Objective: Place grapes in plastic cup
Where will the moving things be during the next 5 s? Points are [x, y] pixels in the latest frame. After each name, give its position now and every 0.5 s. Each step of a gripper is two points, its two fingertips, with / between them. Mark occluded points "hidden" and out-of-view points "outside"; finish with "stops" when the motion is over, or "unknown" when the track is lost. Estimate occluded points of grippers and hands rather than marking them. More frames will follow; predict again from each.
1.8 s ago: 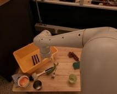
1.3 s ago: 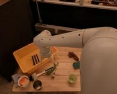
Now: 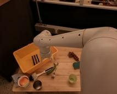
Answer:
robot's right gripper: [42, 62]/[53, 60] [42, 62]/[53, 60] [42, 61]/[54, 60] [55, 56]/[66, 56] [63, 54]/[74, 56] [70, 56]/[81, 60] [70, 56]/[81, 60] [72, 54]/[83, 58] [80, 50]/[88, 55] [81, 49]/[89, 54] [79, 49]/[85, 53]

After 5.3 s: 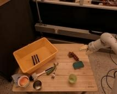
bunch of red grapes: [73, 56] [73, 56] [73, 56] [73, 56] [73, 56] [73, 56] [73, 55] [76, 52] [80, 51] [79, 57] [76, 66]
robot's right gripper: [79, 49]/[86, 53] [77, 50]/[84, 53] [73, 52]/[80, 52] [71, 53]/[78, 52] [71, 53]/[78, 52] [71, 55]/[77, 54] [73, 54]/[74, 54] [76, 49]/[77, 49] [82, 46]/[82, 46] [82, 52]/[83, 52] [77, 62]/[77, 62]

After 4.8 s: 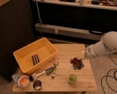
bunch of red grapes: [77, 63] [76, 70] [75, 77] [76, 77] [76, 77] [75, 78] [75, 78] [75, 79] [76, 79] [76, 77] [76, 76]
robot's right gripper: [78, 58]/[79, 58] [76, 67]/[76, 68] [77, 72]/[78, 72] [77, 72]/[78, 72] [77, 72]/[78, 72] [76, 72]/[77, 72] [77, 74]/[78, 74] [77, 74]/[77, 74] [77, 74]/[78, 74] [78, 73]/[79, 73] [76, 71]/[77, 72]

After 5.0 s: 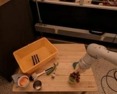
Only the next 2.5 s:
bunch of red grapes: [76, 76] [74, 77] [74, 78] [74, 78] [82, 82] [88, 85]
green plastic cup: [73, 79] [73, 79] [73, 79] [73, 79] [77, 80] [81, 81]
robot's right gripper: [76, 71]/[77, 72] [75, 72]/[76, 72] [72, 73]/[78, 74] [69, 71]/[81, 74] stops

